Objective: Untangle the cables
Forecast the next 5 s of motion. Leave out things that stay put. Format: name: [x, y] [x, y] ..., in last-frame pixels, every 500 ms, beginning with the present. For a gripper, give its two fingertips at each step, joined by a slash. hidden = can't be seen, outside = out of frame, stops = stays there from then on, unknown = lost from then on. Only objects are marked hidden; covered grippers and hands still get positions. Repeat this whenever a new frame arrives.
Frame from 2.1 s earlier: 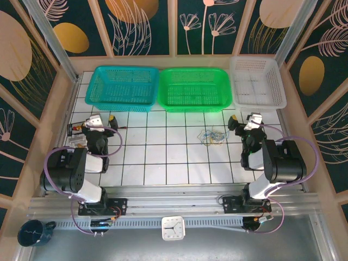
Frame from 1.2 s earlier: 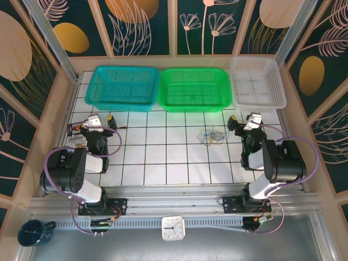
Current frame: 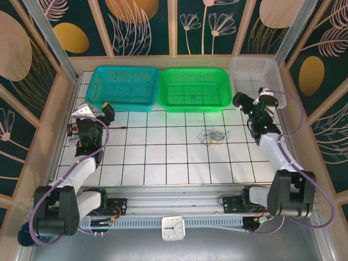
blue cable: [214, 136] [204, 138] [193, 140] [187, 140] [186, 140] [186, 140] [186, 140] [186, 139] [188, 135] [188, 129] [187, 126]
yellow cable: [212, 139] [202, 141] [192, 142] [186, 142] [185, 142] [185, 142] [185, 142] [185, 142] [187, 140] [189, 136] [189, 134]
tangled bundle of thin cables: [213, 138] [203, 139] [193, 141] [187, 141] [185, 141] [185, 141] [185, 141] [185, 140] [188, 138] [189, 134] [188, 131]
robot's left gripper: [87, 111]/[105, 104] [117, 113]/[132, 108] [132, 116]/[147, 112] [133, 116]/[147, 111] [143, 123]/[157, 118] [154, 133]/[168, 130] stops
robot's right gripper: [239, 95]/[254, 103] [222, 119]/[235, 128] [193, 128]/[206, 134] [183, 121]/[196, 126] [191, 126]/[203, 127] [193, 130]/[201, 130] [195, 130]/[201, 131] [198, 131]/[198, 131] [197, 123]/[197, 123] [195, 116]/[195, 116] [193, 110]/[193, 110]

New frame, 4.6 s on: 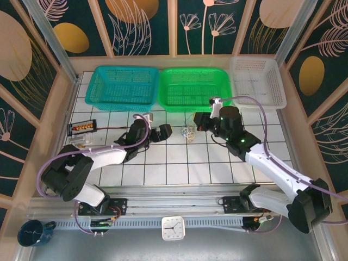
robot's left gripper: [155, 131]/[170, 128] [155, 130]/[169, 127] [155, 124]/[169, 123] [164, 118]/[175, 122] [172, 115]/[181, 119] [173, 119]/[182, 124] [177, 119]/[184, 123] [183, 119]/[183, 119] [183, 110]/[183, 110] [183, 110]/[183, 110] [184, 104]/[184, 105]
robot's right gripper: [194, 114]/[194, 114] [193, 110]/[193, 110] [191, 117]/[191, 117] [189, 117]/[189, 117] [189, 117]/[189, 117] [190, 117]/[190, 117] [189, 117]/[189, 117] [190, 116]/[190, 116] [188, 118]/[195, 116] [183, 122]/[191, 121] [186, 126]/[192, 126]

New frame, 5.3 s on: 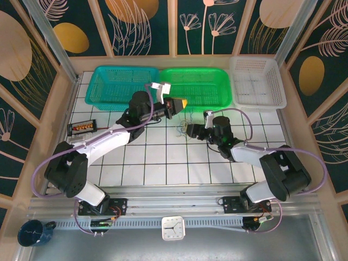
blue cable: [185, 120] [188, 120] [187, 120] [184, 120] [184, 120] [183, 120] [183, 120] [184, 120] [184, 118] [184, 114] [183, 111]
yellow cable: [186, 128] [188, 131] [188, 134] stops
tangled bundle of thin cables: [185, 128] [187, 131] [187, 134] [186, 135] stops
robot's left gripper: [186, 101]/[186, 101] [188, 101]/[188, 101] [183, 98]/[183, 98] [176, 99]/[176, 99] [175, 98]/[175, 98] [174, 96]/[174, 96] [174, 96]/[174, 96] [168, 106]/[170, 106] [157, 118]/[166, 118] [162, 126]/[174, 130] [174, 122]/[185, 128]
robot's right gripper: [187, 127]/[196, 127] [189, 133]/[196, 133] [190, 130]/[199, 130] [193, 125]/[199, 125] [183, 129]/[190, 127] [179, 129]/[184, 128] [177, 127]/[177, 127] [180, 102]/[180, 102] [178, 86]/[178, 86] [178, 76]/[178, 76] [177, 69]/[177, 69]

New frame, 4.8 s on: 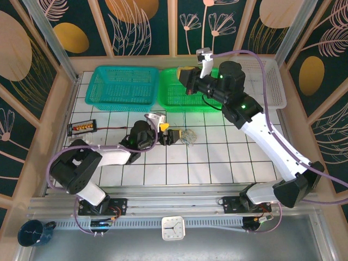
blue cable: [183, 111] [180, 107] [171, 93] [171, 84] [201, 59] [238, 46] [246, 60] [244, 79] [250, 90] [255, 91] [256, 91]
robot's left gripper: [169, 125]/[180, 130] [178, 122]/[189, 128] [181, 123]/[189, 127] [176, 126]/[185, 130] [171, 118]/[183, 124] [167, 114]/[181, 120] [167, 110]/[182, 117] [167, 110]/[182, 116] [167, 110]/[182, 116] [166, 108]/[181, 113] [163, 105]/[178, 110]
robot's right gripper: [178, 71]/[178, 71] [175, 68]/[175, 68] [173, 53]/[173, 53] [174, 39]/[174, 39] [213, 17]/[213, 17] [261, 12]/[261, 12] [266, 42]/[266, 42] [257, 63]/[257, 63] [264, 73]/[264, 73] [255, 74]/[264, 82] [239, 71]/[248, 78]

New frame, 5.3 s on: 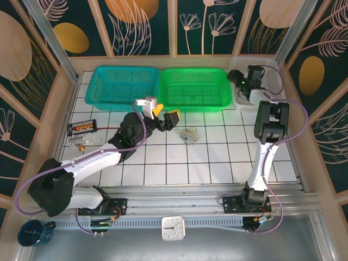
blue cable: [256, 91] [247, 93] [238, 93] stops
yellow cable: [190, 135] [190, 135] [190, 135] [190, 135] [190, 135] [190, 135] [190, 135] [190, 135] [188, 132] [187, 129] [181, 117]
teal plastic basket: [122, 89] [117, 89] [107, 89] stops
green plastic basket: [195, 90] [187, 90] [177, 91] stops
white plastic basket: [257, 83] [247, 85] [238, 86] stops
robot's left gripper: [163, 106]/[178, 111] [162, 105]/[177, 110] [159, 107]/[174, 112] [161, 118]/[176, 119] [165, 128]/[176, 126] [170, 127]/[178, 125] [171, 128]/[177, 127] [174, 126]/[177, 126] [177, 122]/[177, 122] [182, 114]/[182, 114] [175, 97]/[175, 97]
robot's right gripper: [230, 75]/[238, 82] [215, 80]/[223, 87] [209, 78]/[218, 85] [204, 80]/[215, 84] [188, 120]/[196, 120] [192, 128]/[198, 129] [191, 127]/[198, 128] [190, 127]/[196, 128] [182, 129]/[192, 129] [181, 132]/[189, 131] [183, 136]/[190, 136]

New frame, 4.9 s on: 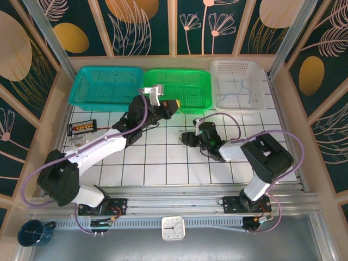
yellow cable: [185, 123] [167, 95] [142, 78] [120, 80] [121, 93] [122, 93] stops
robot's left gripper: [178, 102]/[178, 102] [157, 75]/[157, 75] [130, 58]/[130, 58] [107, 68]/[107, 68] [100, 76]/[113, 70] [104, 74]/[119, 65] [131, 118]/[142, 110] [148, 130]/[158, 123] [155, 129]/[166, 123] stops
robot's right gripper: [183, 136]/[189, 135] [183, 137]/[190, 137] [180, 132]/[191, 131] [182, 125]/[193, 125] [192, 127]/[203, 129] [197, 130]/[206, 132] [193, 133]/[201, 135] [187, 132]/[195, 132] [188, 134]/[194, 134] [187, 130]/[187, 130] [184, 126]/[192, 127]

